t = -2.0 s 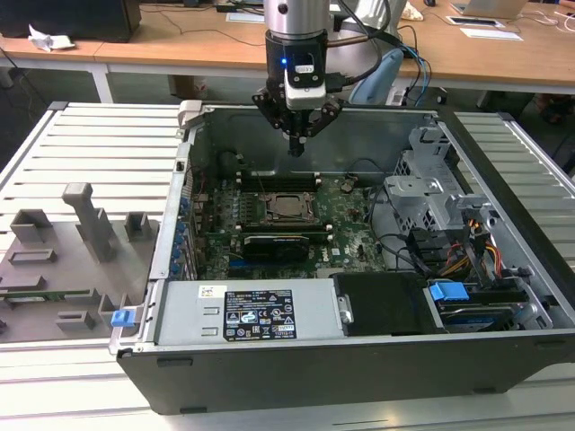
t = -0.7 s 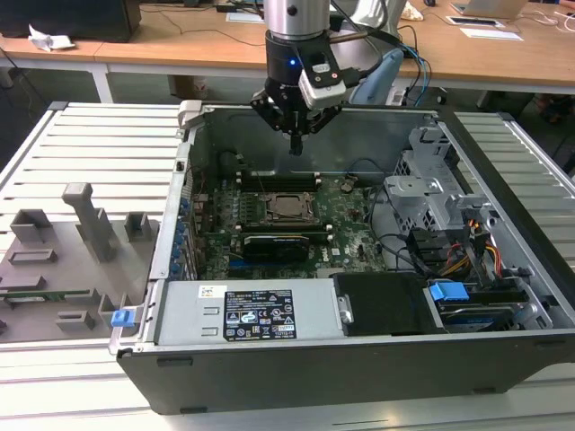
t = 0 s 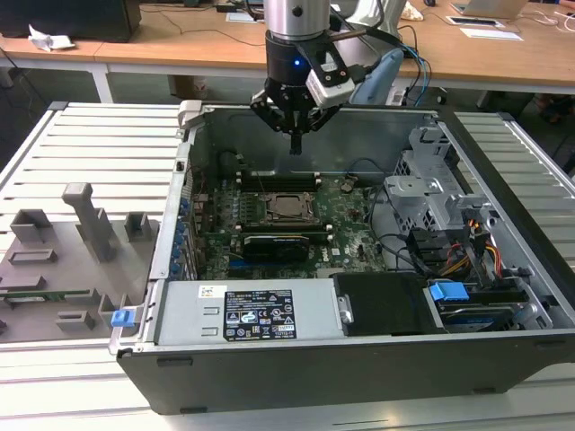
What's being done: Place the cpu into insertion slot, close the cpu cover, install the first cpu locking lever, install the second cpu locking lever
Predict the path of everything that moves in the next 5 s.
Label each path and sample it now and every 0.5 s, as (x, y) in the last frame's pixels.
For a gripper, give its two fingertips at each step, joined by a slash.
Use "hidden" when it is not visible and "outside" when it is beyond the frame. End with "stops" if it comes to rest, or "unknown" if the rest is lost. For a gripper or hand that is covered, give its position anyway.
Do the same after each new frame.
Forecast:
gripper: (296, 154)/(296, 154) (296, 154)/(295, 154) (295, 153)/(294, 153) (294, 153)/(294, 153) (294, 153)/(293, 153) (292, 153)/(292, 154) (291, 154)/(290, 154) (290, 156)/(289, 156) (284, 158)/(284, 158) (281, 160)/(281, 160) (276, 161)/(275, 161)

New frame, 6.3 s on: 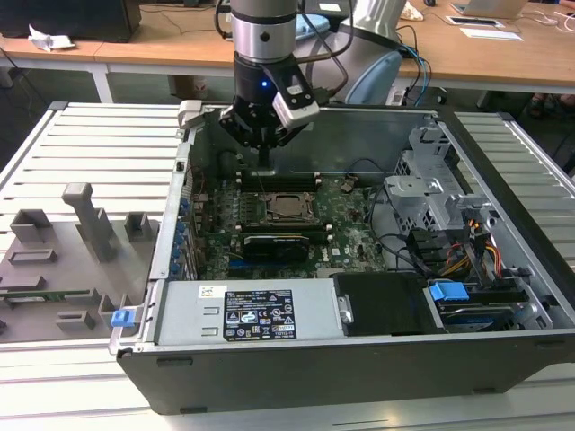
gripper: (263, 168)/(263, 168) (256, 171)/(255, 171) (252, 174)/(251, 174) (249, 175)/(248, 175) (249, 175)/(248, 175) (248, 174)/(248, 174) (248, 175)/(247, 175) (248, 175)/(247, 175) (249, 173)/(249, 173) (254, 173)/(254, 173) (261, 174)/(261, 174)

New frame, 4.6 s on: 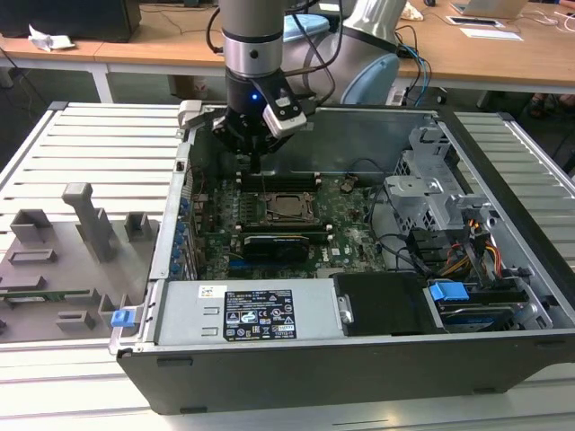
metal CPU locking lever: (263, 183) (274, 183) (279, 183) (280, 183) stops
gripper: (256, 173)/(255, 173) (264, 174)/(263, 174) (270, 174)/(270, 174) (272, 175)/(271, 175) (272, 175)/(272, 175) (273, 176)/(273, 176) (278, 176)/(277, 176) (279, 177)/(279, 177) (282, 178)/(282, 178) (286, 179)/(285, 179) (288, 180)/(288, 180)

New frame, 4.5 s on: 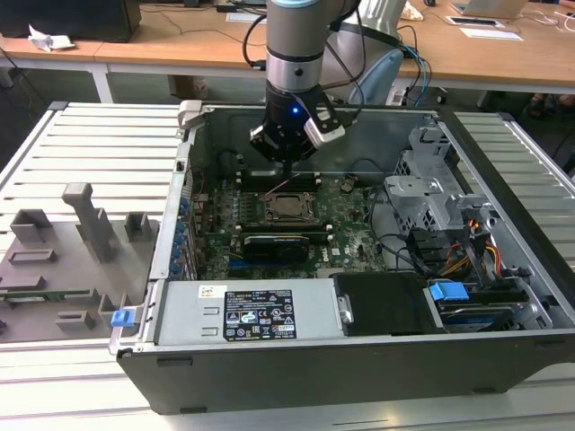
metal CPU locking lever: (282, 184) (283, 185) (284, 186) (285, 187) (285, 188) (285, 190) (286, 191) stops
gripper: (286, 179)/(285, 179) (288, 180)/(288, 180) (291, 181)/(291, 181) (294, 183)/(293, 183) (295, 185)/(294, 185) (295, 186)/(295, 186) (296, 188)/(295, 188) (296, 190)/(296, 190) stops

